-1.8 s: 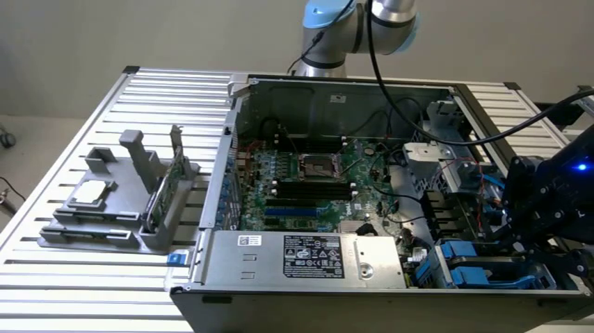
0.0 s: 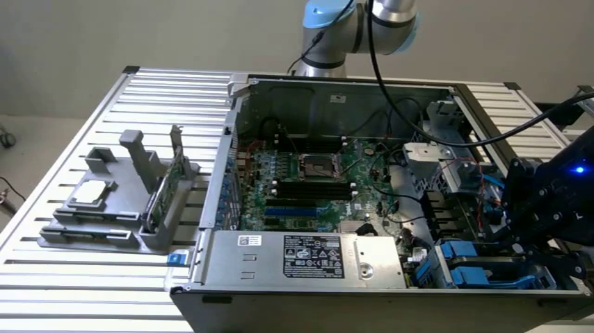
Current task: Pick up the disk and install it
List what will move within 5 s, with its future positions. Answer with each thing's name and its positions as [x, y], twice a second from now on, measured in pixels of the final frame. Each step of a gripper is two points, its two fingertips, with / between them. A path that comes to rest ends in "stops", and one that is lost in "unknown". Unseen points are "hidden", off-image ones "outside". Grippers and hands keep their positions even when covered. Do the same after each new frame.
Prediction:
gripper: [502, 251]/[499, 245] [502, 251]/[499, 245] [509, 252]/[503, 238] [504, 251]/[498, 238] [485, 251]/[480, 237] [473, 250]/[467, 237] [473, 250]/[467, 237] [473, 250]/[467, 237] [472, 250]/[467, 237] [467, 242]/[462, 229] [466, 231]/[461, 218]

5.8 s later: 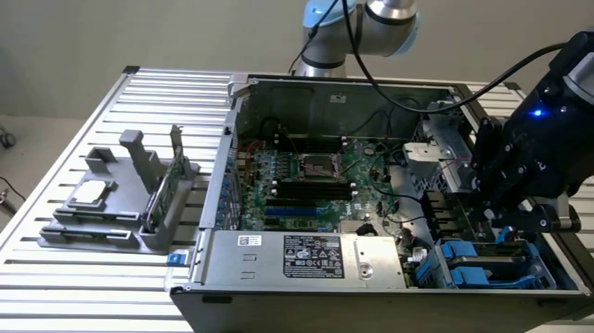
gripper: [476, 222]/[471, 209] [480, 217]/[475, 205] [484, 217]/[477, 204] [488, 220]/[479, 201] [493, 220]/[484, 201] [496, 221]/[487, 202] [497, 224]/[488, 205] [497, 227]/[488, 208] [497, 228]/[488, 210] [494, 222]/[490, 216] [493, 224]/[490, 218]

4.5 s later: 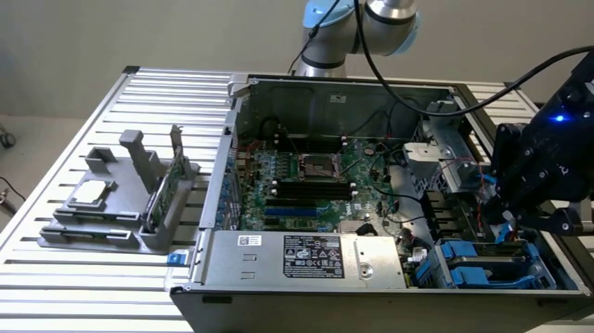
gripper: [494, 222]/[490, 216] [493, 224]/[490, 218] [493, 227]/[491, 222] [494, 235]/[492, 229] [495, 240]/[493, 235] [494, 243]/[492, 238] [493, 242]/[490, 237] [494, 243]/[491, 238] stops

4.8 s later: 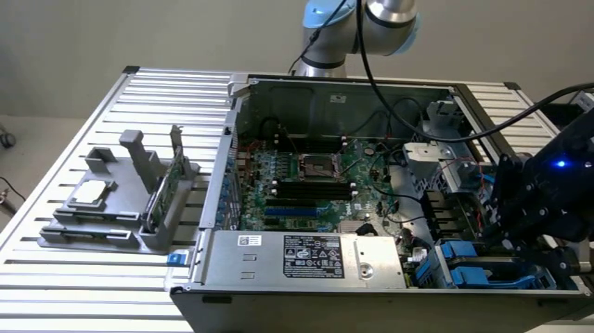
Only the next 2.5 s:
gripper: [493, 247]/[491, 242] [493, 248]/[490, 243] [493, 250]/[491, 244] [497, 254]/[492, 242] [495, 253]/[489, 240] [480, 251]/[475, 238]

